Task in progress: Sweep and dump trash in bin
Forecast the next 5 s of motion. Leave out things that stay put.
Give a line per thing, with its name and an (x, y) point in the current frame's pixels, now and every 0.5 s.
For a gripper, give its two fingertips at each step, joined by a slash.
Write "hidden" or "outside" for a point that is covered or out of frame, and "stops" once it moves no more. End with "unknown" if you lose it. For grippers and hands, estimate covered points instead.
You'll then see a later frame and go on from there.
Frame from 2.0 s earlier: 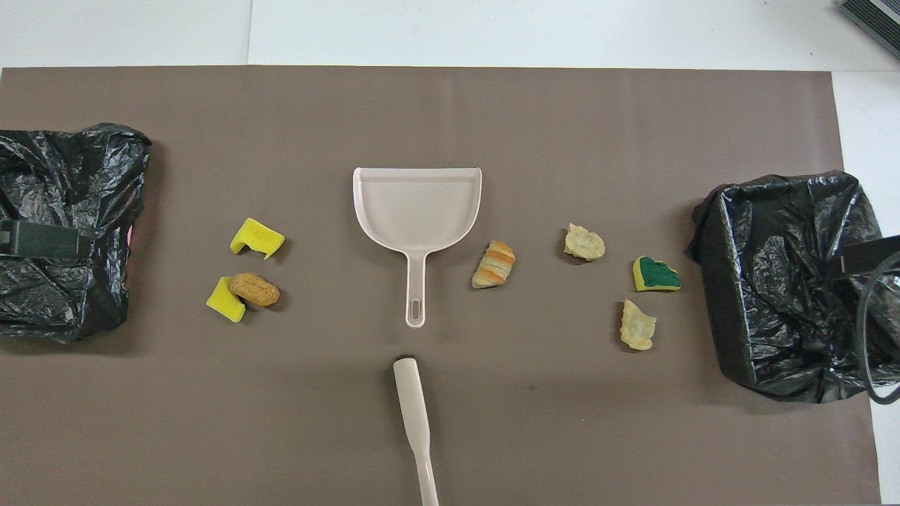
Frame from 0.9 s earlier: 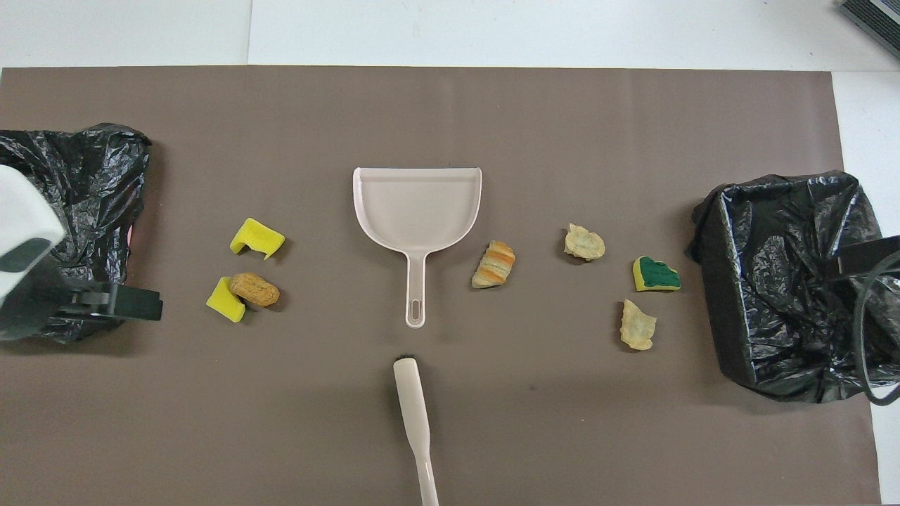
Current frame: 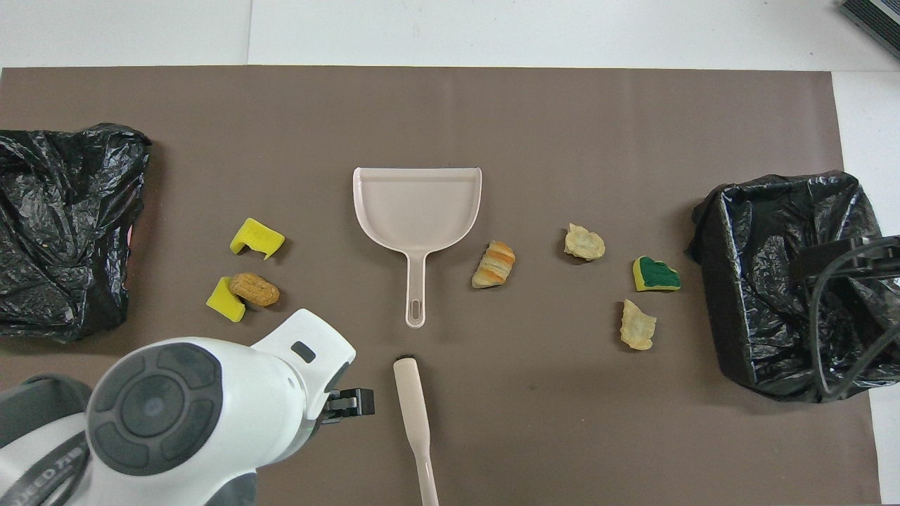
beige hand brush: (418, 433) (418, 433) (418, 433) (418, 433) (418, 433) (408, 433) (342, 406) (297, 385) (124, 292) (135, 292) (141, 295)
robot's left gripper: (373, 418)/(304, 426) (430, 463)/(370, 470) (455, 479)/(399, 486) (452, 476)/(398, 484) (443, 477)/(407, 482) (430, 477)/(416, 479) (372, 443)/(355, 445) (209, 382)/(191, 384) (124, 336)/(106, 338) (137, 337)/(120, 337) (139, 337)/(121, 338)
robot's right gripper: (838, 264)/(763, 266) (766, 249)/(698, 254) (722, 248)/(660, 254) (718, 251)/(657, 257) (708, 247)/(647, 254) (696, 246)/(635, 252) (647, 234)/(588, 236) (543, 243)/(487, 238) (452, 274)/(401, 268) (432, 278)/(399, 275) (427, 279)/(410, 279)

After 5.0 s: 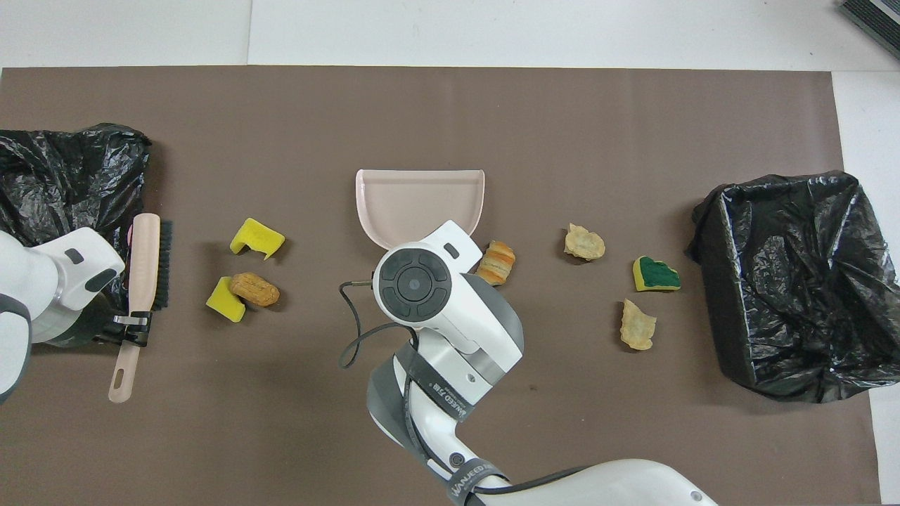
beige dustpan: (419, 221) (412, 223) (410, 252) (425, 269) (432, 274) (433, 274) (433, 275) (433, 275) (434, 276) (445, 283) (437, 293)
beige hand brush: (141, 295) (148, 306) (174, 316) (236, 318) (306, 326) (356, 331) (311, 285) (249, 232) (230, 225) (246, 305) (285, 303)
notched yellow sponge piece: (257, 238) (257, 238) (257, 238) (279, 233) (310, 224) stops
small yellow sponge piece: (225, 299) (225, 299) (225, 299) (271, 294) (339, 295) (375, 296) (341, 273) (291, 271) (280, 273) (281, 273) (314, 276)
brown nugget: (255, 290) (255, 290) (255, 290) (281, 272) (343, 268) (376, 268) (350, 272) (321, 286) (319, 290) (321, 290) (332, 291)
robot's left gripper: (139, 337)/(121, 338) (148, 348)/(131, 350) (184, 353)/(168, 355) (246, 351)/(230, 353) (318, 355)/(303, 357) (371, 372)/(355, 373) (336, 330)/(320, 333) (261, 263)/(245, 268) (244, 295)/(229, 299) (255, 334)/(240, 337) (310, 336)/(295, 338)
robot's right gripper: (427, 280)/(410, 279) (446, 283)/(430, 291) (479, 282)/(470, 297) (500, 277)/(495, 293) (508, 276)/(505, 293) (508, 277)/(505, 293) (509, 278)/(506, 295) (509, 278)/(506, 295) (513, 278)/(510, 295) (521, 280)/(519, 298) (510, 286)/(509, 304)

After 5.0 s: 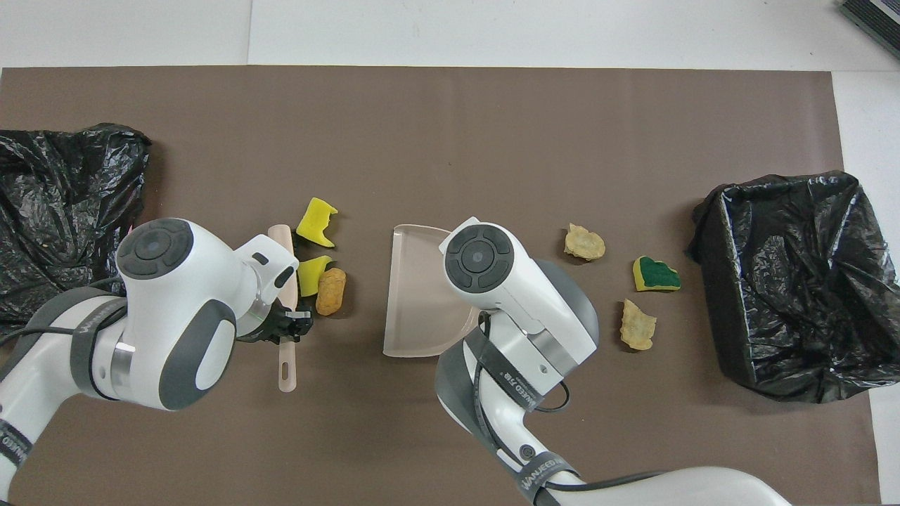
beige dustpan: (437, 292) (432, 297) (432, 297) (432, 297) (432, 297) (432, 297) (432, 297) (442, 295) (477, 278) (572, 246) (711, 236)
beige hand brush: (284, 302) (330, 316) (338, 321) (283, 259) (278, 240) (321, 300) (355, 340) (352, 340) (314, 327) (309, 340) (381, 356)
notched yellow sponge piece: (316, 222) (341, 222) (344, 226) (345, 226) (345, 226) (376, 249) (432, 277) (455, 281) (490, 263) (583, 225) (721, 212)
small yellow sponge piece: (312, 275) (365, 295) (388, 317) (392, 320) (392, 320) (392, 320) (397, 324) (408, 323) (442, 308) (531, 281) (671, 272)
brown nugget: (330, 291) (384, 311) (413, 329) (418, 332) (418, 332) (418, 332) (419, 332) (430, 329) (466, 314) (563, 289) (707, 281)
robot's left gripper: (308, 335)/(294, 338) (368, 366)/(353, 367) (360, 372)/(344, 371) (268, 298)/(252, 294) (279, 280)/(265, 276) (317, 337)/(303, 331) (353, 377)/(339, 373) (365, 379)/(350, 377) (309, 362)/(293, 362) (302, 382)/(284, 383) (398, 398)/(381, 400)
robot's right gripper: (510, 286)/(509, 304) (507, 289)/(507, 306) (507, 289)/(507, 306) (507, 288)/(507, 306) (507, 288)/(507, 306) (507, 288)/(507, 306) (508, 288)/(508, 306) (519, 284)/(519, 301) (543, 262)/(544, 280) (660, 213)/(663, 233) (814, 199)/(821, 220)

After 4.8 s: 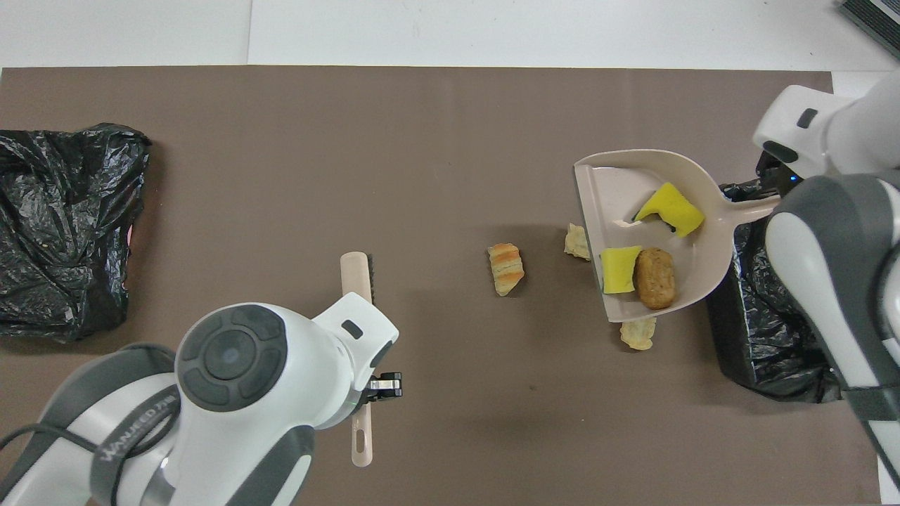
beige dustpan: (660, 232) (822, 246) (874, 249) (880, 270) (895, 257) (885, 265) (850, 249) (727, 190) (631, 164) (580, 156) (481, 150)
beige hand brush: (359, 350) (429, 369) (444, 404) stops
notched yellow sponge piece: (671, 209) (832, 219) (878, 219) (849, 253) (824, 277) (823, 281) hidden hidden hidden (823, 281) (823, 281)
small yellow sponge piece: (620, 268) (781, 278) (826, 277) (775, 293) (773, 294) (773, 294) (773, 294) hidden hidden (773, 294) (773, 294)
brown nugget: (655, 278) (821, 288) (860, 287) (805, 307) (772, 348) stops
robot's left gripper: (367, 389)/(350, 391) (443, 403)/(427, 405) (455, 440)/(440, 442) (459, 444)/(444, 445) (468, 435)/(427, 439) (425, 369)/(369, 384) (315, 303)/(255, 319) (224, 294)/(155, 302) (128, 289)/(50, 298) (109, 265)/(28, 271) (120, 211)/(44, 216)
robot's right gripper: (759, 199)/(765, 220) outside outside outside outside outside outside (792, 240)/(776, 255) (650, 239)/(631, 245) (543, 232)/(525, 234) (463, 221)/(446, 220)

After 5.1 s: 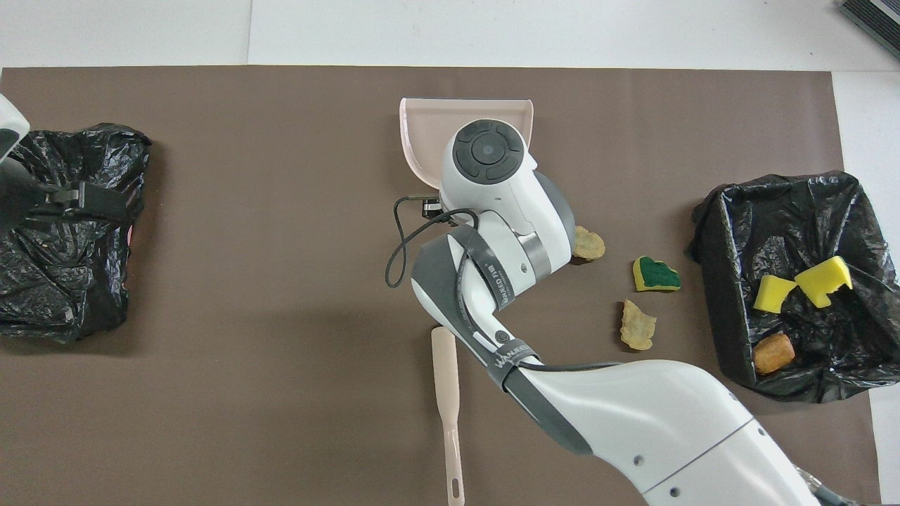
beige dustpan: (467, 149) (455, 154) (447, 157) (447, 157) (447, 157) (447, 157) (447, 157) (447, 157) (434, 154) (392, 142) (373, 184)
beige hand brush: (449, 408) (449, 408) (449, 408) (449, 408) (449, 408) (449, 408) (449, 408) (449, 408) (486, 388) (578, 352) (642, 331)
robot's left gripper: (120, 204)/(45, 210) (125, 194)/(50, 199) (144, 163)/(69, 166) (239, 140)/(170, 140) (380, 164)/(321, 162) (430, 189)/(374, 184) (469, 217)/(418, 214) (457, 217)/(423, 215) (438, 220)/(421, 219) (364, 205)/(347, 199) (298, 264)/(285, 250)
robot's right gripper: (457, 222)/(440, 222) (470, 223)/(428, 221) (495, 272)/(439, 268) (490, 376)/(437, 376) (485, 438)/(443, 440) (480, 446)/(442, 448) (472, 451)/(436, 453) (460, 452)/(446, 453) (493, 435)/(477, 434) (583, 396)/(567, 393) (668, 377)/(651, 374)

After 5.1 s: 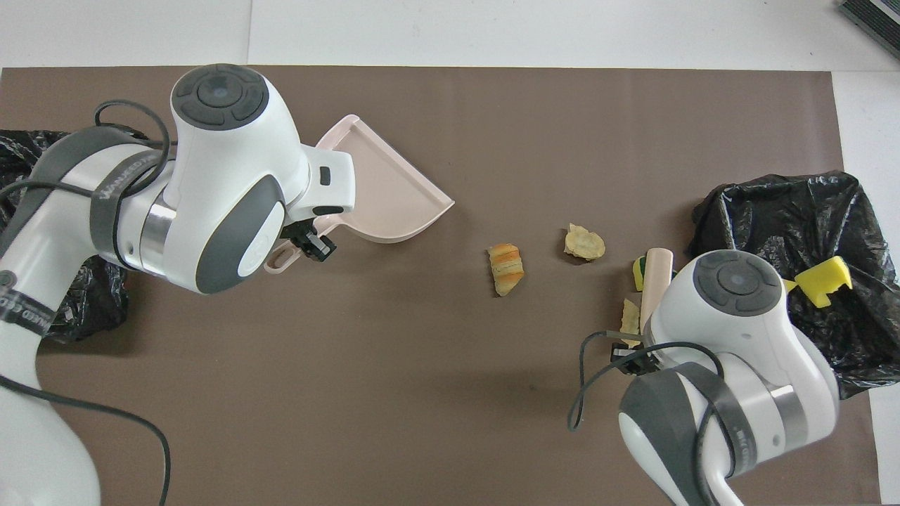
beige dustpan: (371, 190) (374, 268) (382, 266) (381, 275) (382, 281) (387, 281) stops
beige hand brush: (650, 329) (659, 326) (584, 316) (514, 313) (480, 306) (528, 292) (584, 294) (623, 368) (565, 355) (523, 314) (530, 270)
striped croissant piece: (505, 267) (505, 267) (505, 267) (457, 283) (422, 298) stops
pale crumpled food scrap: (584, 243) (584, 243) (555, 228) (542, 222) (534, 218) (534, 218) (534, 218) (534, 218) (534, 218) hidden hidden
pale crumpled food scrap: (637, 326) (634, 323) (588, 332) hidden hidden hidden (586, 332) (586, 332) (558, 307) (508, 277) (471, 256)
green and yellow sponge piece: (655, 275) (648, 271) (573, 266) (496, 267) (452, 266) (463, 262) (467, 261) (467, 261) (467, 261) (448, 263) (430, 264)
robot's left gripper: (292, 274)/(280, 260) (286, 299)/(280, 282) (295, 293)/(291, 275) (295, 307)/(291, 290) (300, 312)/(295, 295) (304, 313)/(299, 297) stops
robot's right gripper: (673, 375)/(657, 372) (660, 367)/(645, 365) (584, 357)/(570, 356) (522, 342)/(509, 342) (469, 351)/(456, 351) (548, 339)/(534, 342) (653, 364)/(637, 362) (618, 429)/(603, 422) (547, 401)/(534, 394) (488, 346)/(475, 341) (543, 317)/(528, 318)

